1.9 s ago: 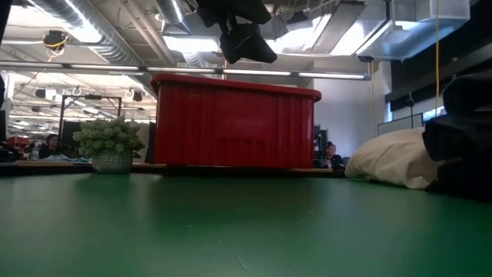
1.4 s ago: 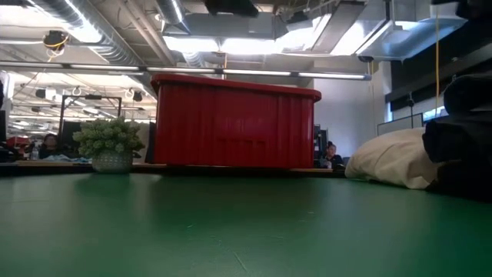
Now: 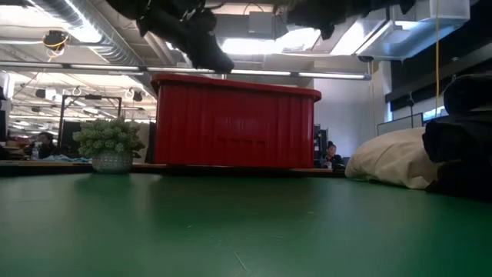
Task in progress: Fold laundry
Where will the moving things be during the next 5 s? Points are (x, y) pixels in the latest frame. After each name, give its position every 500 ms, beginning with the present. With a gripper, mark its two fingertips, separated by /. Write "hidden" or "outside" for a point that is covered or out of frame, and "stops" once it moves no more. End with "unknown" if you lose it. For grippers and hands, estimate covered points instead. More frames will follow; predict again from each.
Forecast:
red plastic bin: (235, 122) (234, 126) (232, 122) (232, 122) (244, 123) (256, 123) (261, 123) stops
left gripper: (234, 65)/(229, 72) (221, 82)/(216, 86) (206, 81)/(201, 84) (188, 93)/(184, 90) (184, 100)/(183, 96) (181, 107)/(183, 102) (178, 108)/(182, 103) stops
right gripper: (287, 17)/(288, 23) (292, 41)/(293, 48) (290, 48)/(292, 56) (281, 68)/(285, 76) (273, 75)/(278, 81) (265, 82)/(271, 87) (263, 97)/(271, 102) (267, 118)/(276, 122) (269, 131)/(279, 135) (269, 112)/(278, 115) (269, 96)/(277, 100)

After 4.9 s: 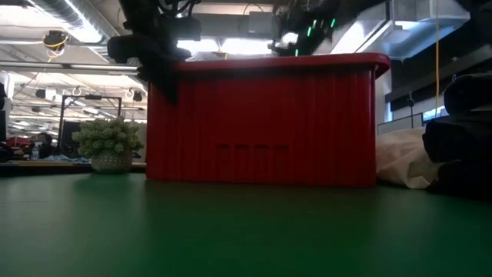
red plastic bin: (263, 120) (253, 126) (238, 131) (239, 129) (240, 128) (241, 126) (241, 126) (241, 126) hidden hidden hidden
dark drawstring shorts: hidden (271, 62) (277, 48) (279, 48) (281, 48) (283, 48) (271, 85) (260, 123) (259, 137) (260, 146) (253, 146)
left gripper: (173, 104)/(178, 99) (187, 112)/(190, 106) (181, 119)/(184, 112) (183, 112)/(188, 106) (185, 105)/(192, 100) (187, 98)/(195, 94) (186, 64)/(189, 63) (185, 30)/(182, 32) (183, 46)/(178, 50) (178, 66)/(173, 70) (178, 67)/(174, 72)
right gripper: (269, 96)/(277, 100) outside outside outside outside outside outside (250, 50)/(258, 54) (254, 101)/(261, 104) (258, 133)/(266, 136) (252, 134)/(260, 137)

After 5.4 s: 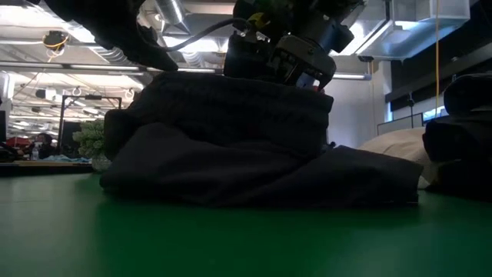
dark drawstring shorts: (248, 147) (248, 147) (245, 147) (244, 146) (249, 148) (254, 150) (257, 150) (259, 150) (261, 150) (262, 154) (264, 159)
left gripper: (178, 67)/(174, 72) (178, 67)/(174, 72) (178, 67)/(174, 72) (178, 68)/(174, 72) (171, 84)/(170, 85) (161, 104)/(165, 101) (165, 115)/(170, 110) (173, 123)/(178, 118) (181, 131)/(185, 125) (187, 129)/(192, 123) (194, 124)/(198, 119)
right gripper: (248, 135)/(255, 138) (248, 135)/(255, 138) (246, 136)/(253, 139) (247, 137)/(255, 140) (255, 139)/(262, 142) (263, 142)/(271, 145) (275, 138)/(283, 141) (287, 134)/(295, 135) (299, 129)/(307, 129) (300, 140)/(308, 140) (298, 155)/(307, 155)

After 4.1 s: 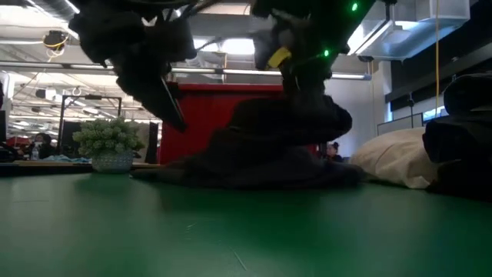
dark drawstring shorts: (261, 150) (263, 155) (264, 160) (265, 165) (262, 165) (259, 165) (258, 163) (238, 153) (185, 158) (170, 157) (171, 157)
left gripper: (182, 132)/(187, 127) (188, 128)/(193, 122) (195, 123)/(199, 118) (200, 121)/(205, 116) (204, 129)/(209, 124) (207, 137)/(213, 133) (210, 133)/(216, 129) (148, 98)/(153, 94) (39, 163)/(47, 159) (5, 153)/(14, 150) (20, 111)/(27, 111)
right gripper: (301, 128)/(310, 128) (300, 143)/(308, 143) (298, 158)/(307, 159) (296, 170)/(305, 171) (294, 169)/(302, 170) (291, 169)/(300, 170) (294, 169)/(303, 170) (304, 169)/(313, 170) (310, 171)/(319, 171) (321, 170)/(329, 171) (318, 142)/(326, 144)

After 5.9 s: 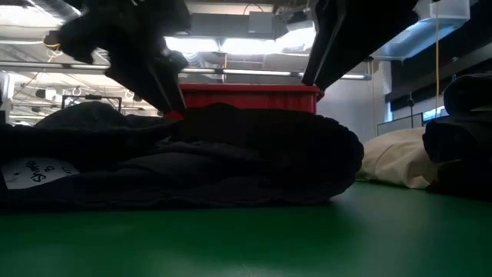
dark drawstring shorts: (173, 158) (173, 158) (173, 158) (178, 158) (177, 140) (158, 127) (154, 124) (157, 95) (151, 79) (159, 78) (171, 80)
left gripper: (172, 118)/(185, 115) (171, 125)/(186, 123) (152, 142)/(161, 139) (156, 122)/(165, 119) (138, 62)/(147, 58) outside outside outside outside outside outside
right gripper: (303, 83)/(317, 90) (307, 95)/(314, 102) (298, 92)/(303, 99) (318, 122)/(327, 129) (330, 129)/(339, 139) (344, 158)/(354, 164) (339, 140)/(348, 145) outside outside outside outside

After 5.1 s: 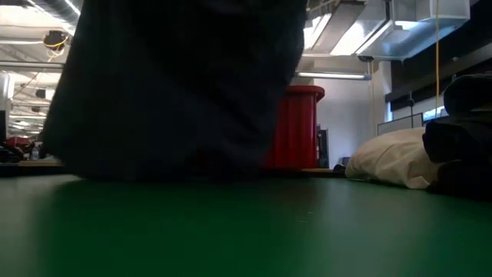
dark drawstring shorts: (173, 81) (212, 95) (246, 110) (246, 129) (246, 212) (246, 212) (244, 211) (242, 207) (242, 194) (242, 189) (242, 189)
left gripper: outside outside outside outside (74, 28)/(83, 27) (60, 117)/(70, 115) (36, 163)/(47, 161) (19, 177)/(31, 174) (54, 174)/(65, 172) (86, 148)/(94, 144) (118, 116)/(124, 112)
right gripper: outside outside outside outside (332, 44)/(337, 50) (288, 102)/(291, 108) (266, 132)/(269, 138) (263, 149)/(268, 153) (279, 173)/(287, 175) (284, 168)/(292, 169) (278, 159)/(286, 160)

